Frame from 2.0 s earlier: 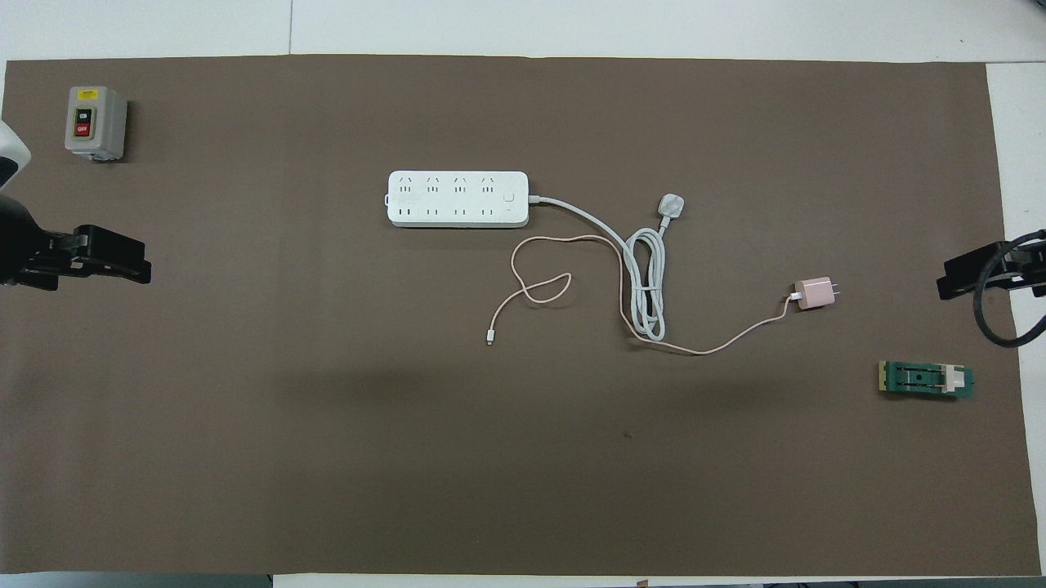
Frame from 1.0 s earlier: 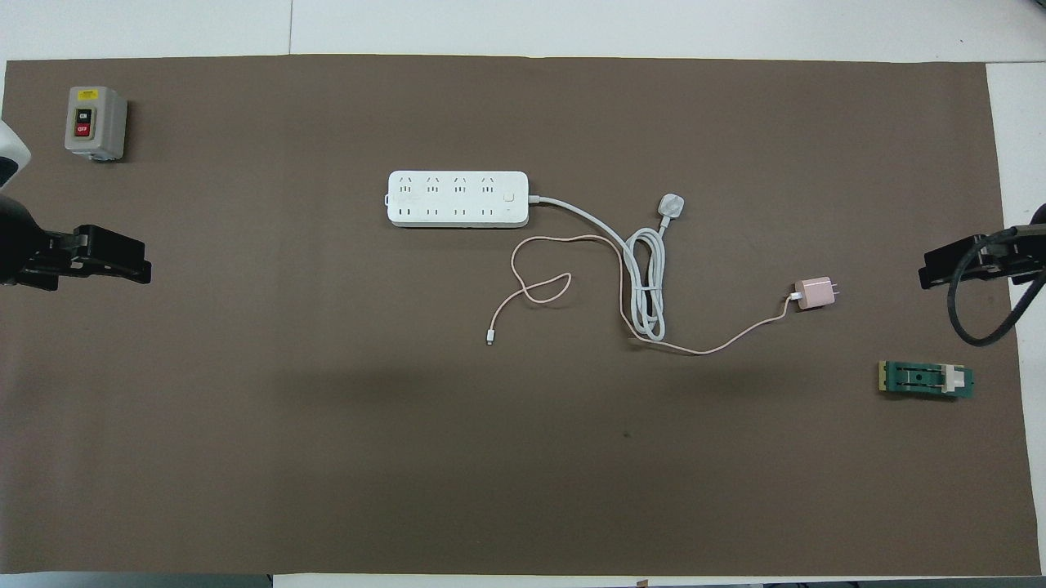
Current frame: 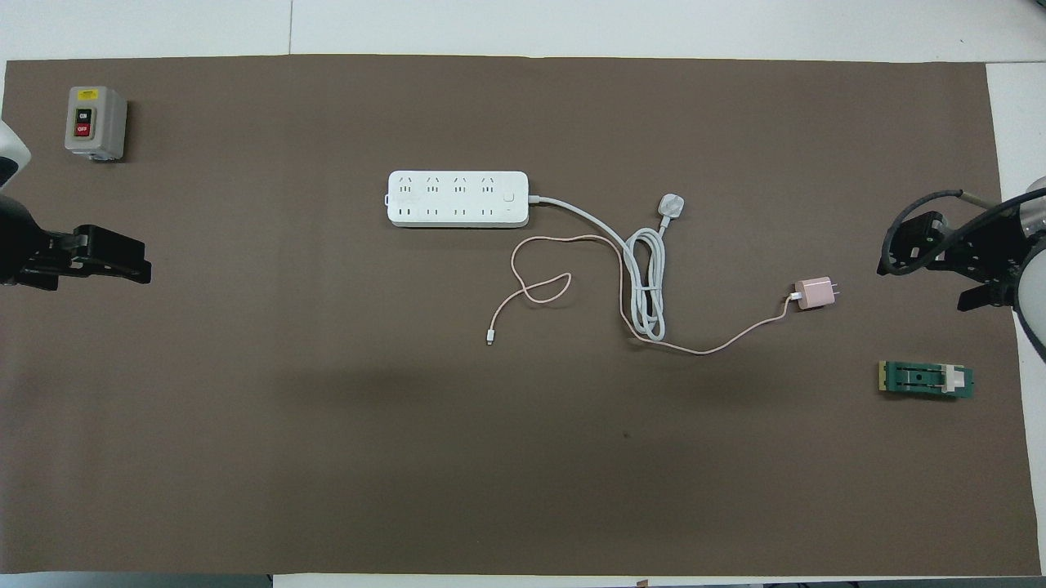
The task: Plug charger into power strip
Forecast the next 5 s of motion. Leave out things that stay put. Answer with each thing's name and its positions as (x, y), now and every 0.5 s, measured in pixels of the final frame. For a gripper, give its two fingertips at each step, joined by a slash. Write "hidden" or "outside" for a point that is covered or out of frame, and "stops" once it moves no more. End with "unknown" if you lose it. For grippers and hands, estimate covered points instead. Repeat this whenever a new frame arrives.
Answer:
pink charger with cable: (814, 292) (814, 292) (814, 292) (814, 292) (814, 292) (814, 292) (814, 292) (815, 294) (812, 296) (797, 289) (734, 259)
robot's left gripper: (141, 273)/(53, 281) (147, 275)/(59, 281) (240, 273)/(166, 274) (339, 281)/(294, 290) (400, 278)/(379, 297) (464, 268)/(460, 283) (497, 269)/(496, 280) (508, 253)/(511, 268) (541, 256)/(542, 274) (535, 252)/(536, 271) (533, 252)/(534, 271)
robot's right gripper: (961, 300)/(885, 266) (914, 318)/(874, 258) (901, 321)/(863, 261) (900, 326)/(877, 262) (885, 334)/(865, 273) (857, 333)/(836, 277) (844, 328)/(824, 273) (837, 327)/(817, 274) (824, 310)/(814, 283) (799, 285)/(788, 257) (721, 268)/(711, 237)

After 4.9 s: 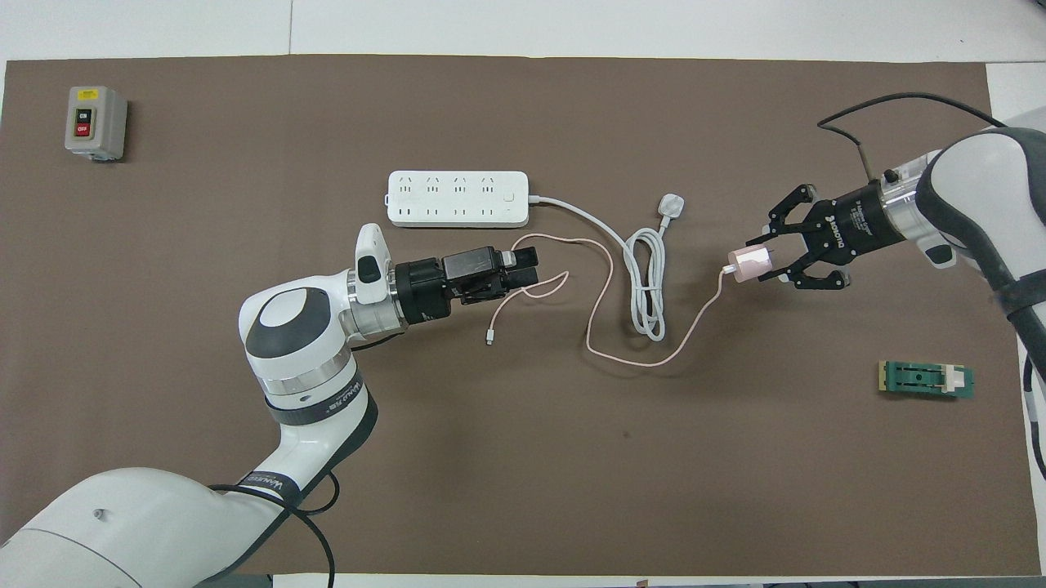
pink charger with cable: (750, 263) (679, 246) (605, 241) (553, 243) (536, 247) (526, 250) (528, 251) (528, 252) (520, 248) stops
robot's right gripper: (747, 272)/(736, 242) (660, 262)/(653, 228) (591, 257)/(587, 223) (559, 260)/(557, 226) (550, 267)/(548, 233) (539, 269)/(537, 236) (540, 271)/(538, 237) (540, 272)/(539, 238) (547, 285)/(545, 221) (568, 275)/(567, 207) (649, 277)/(629, 207)

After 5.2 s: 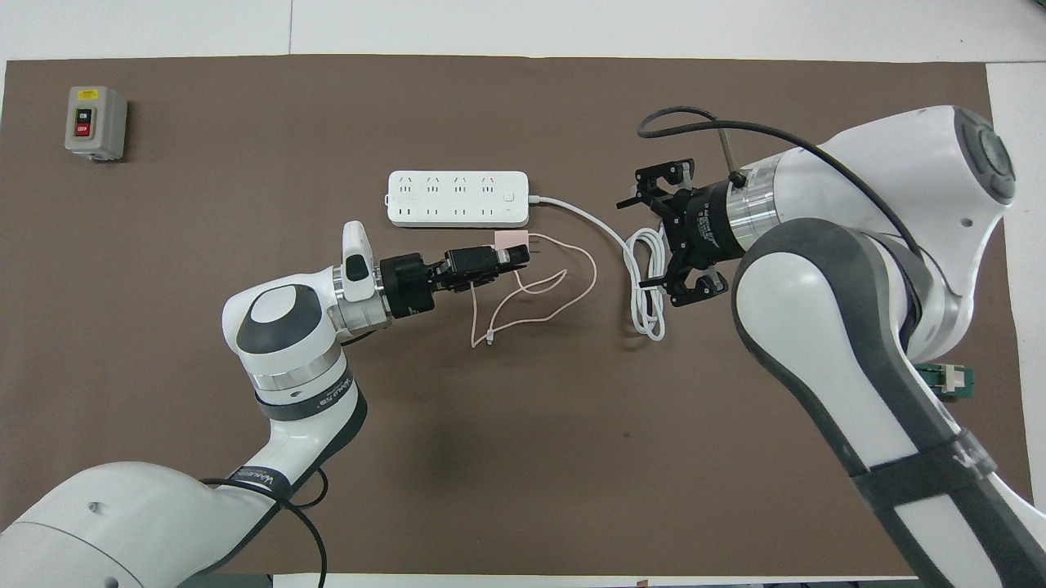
pink charger with cable: (512, 243) (450, 231) (390, 221) (348, 214) (309, 202) (285, 199) hidden (270, 203) (282, 206) (301, 203) (322, 197)
robot's left gripper: (512, 245)/(509, 251) (461, 236)/(457, 242) (415, 233)/(407, 240) (357, 228)/(343, 235) (319, 216)/(301, 221) (294, 213)/(273, 221) (286, 207)/(267, 218) (284, 194)/(265, 210) (293, 195)/(279, 215) (314, 195)/(305, 218) (332, 184)/(329, 206)
robot's right gripper: (678, 277)/(650, 209) (764, 287)/(706, 239) (853, 302)/(778, 272) (896, 319)/(810, 295) (915, 327)/(826, 306) (919, 298)/(832, 279) (930, 288)/(840, 269) (943, 288)/(852, 268) (952, 286)/(860, 267) (957, 286)/(865, 266) (960, 286)/(869, 266)

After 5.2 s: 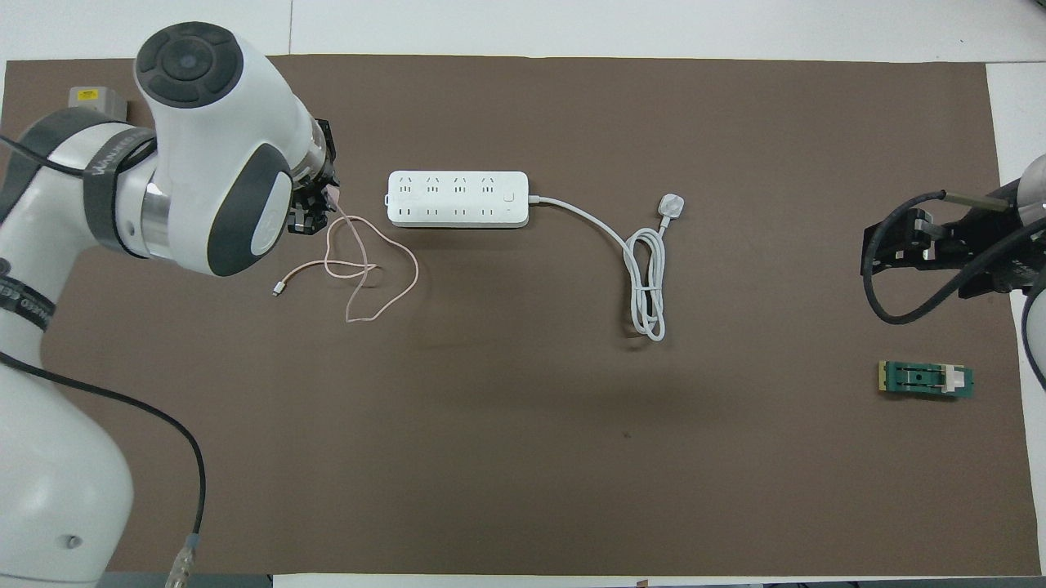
robot's left gripper: (351, 175)/(350, 196) (378, 174)/(380, 194) (403, 190)/(405, 210) (410, 188)/(412, 207) (406, 191)/(408, 210) stops

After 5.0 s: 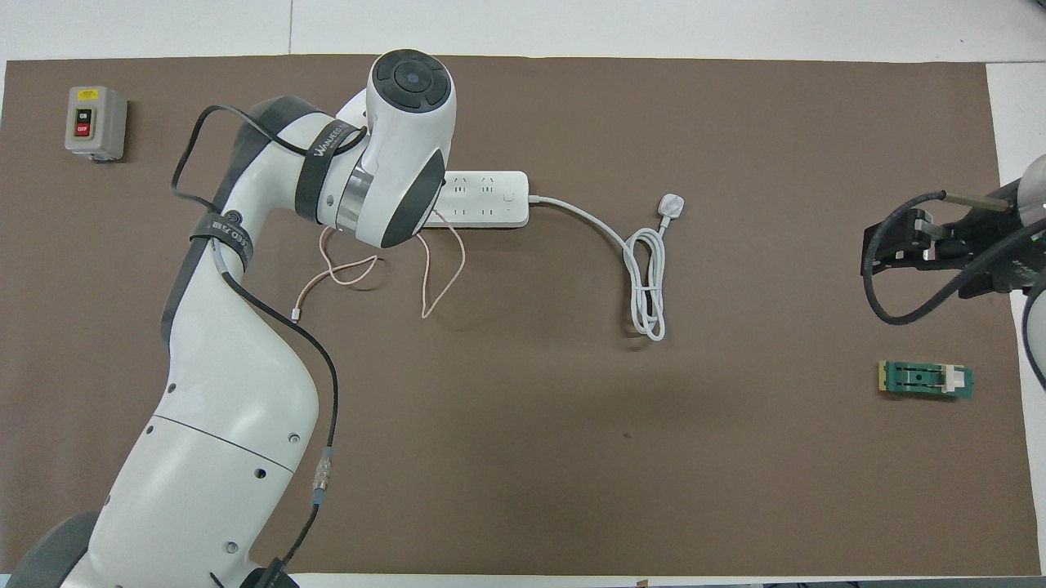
robot's left gripper: (407, 196)/(408, 214) (409, 200)/(409, 219) (410, 202)/(410, 221) (410, 203)/(410, 221) (411, 203)/(411, 222) (412, 180)/(409, 223) (357, 130)/(353, 197) (312, 133)/(280, 200) (229, 166)/(163, 218) (116, 267)/(28, 295) (112, 274)/(24, 299)

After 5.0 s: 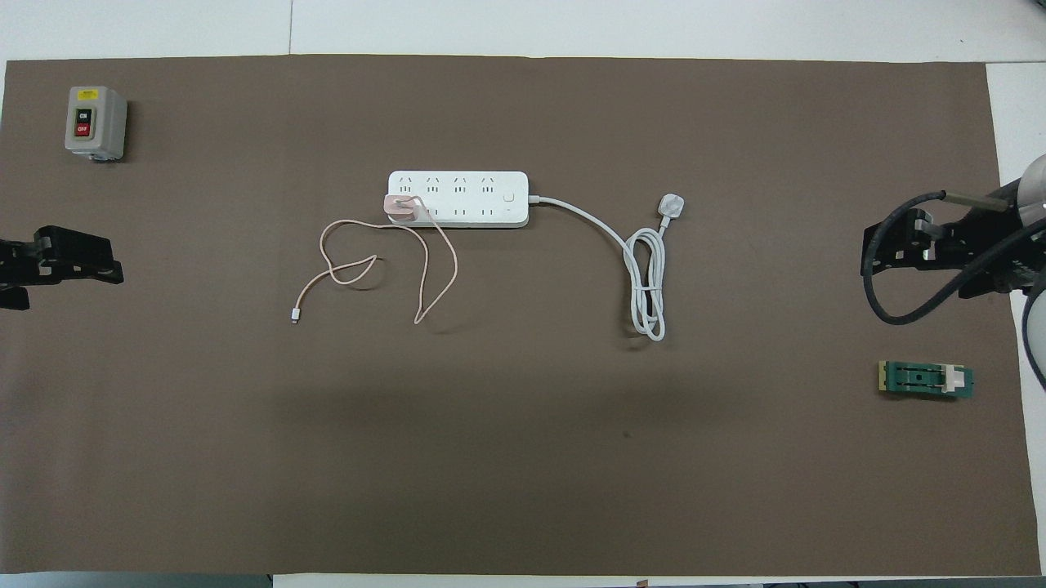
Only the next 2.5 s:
robot's left gripper: (111, 274)/(22, 299) (92, 275)/(2, 295) (105, 276)/(13, 293) (130, 278)/(41, 290) (142, 286)/(53, 294) (143, 297)/(55, 305)

